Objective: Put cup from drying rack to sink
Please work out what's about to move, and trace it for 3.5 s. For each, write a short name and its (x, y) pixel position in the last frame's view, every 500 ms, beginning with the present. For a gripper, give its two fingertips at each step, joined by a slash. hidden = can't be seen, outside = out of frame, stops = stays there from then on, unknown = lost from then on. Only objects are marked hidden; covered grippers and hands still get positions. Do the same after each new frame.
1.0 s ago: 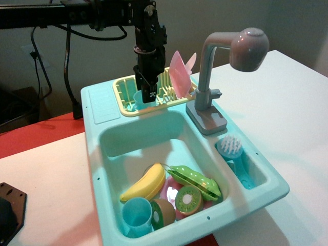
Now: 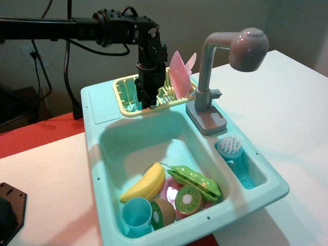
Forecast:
blue plastic cup: (145, 101) (141, 96) (137, 90) (140, 100) (148, 121) (154, 139) (152, 144) (151, 149)
black robot gripper: (149, 112)/(142, 100) (144, 105)/(138, 94) (139, 98)/(135, 88) (141, 111)/(137, 100) (147, 138)/(143, 124) (152, 160)/(147, 144) (151, 165)/(146, 149) (150, 169)/(146, 152)

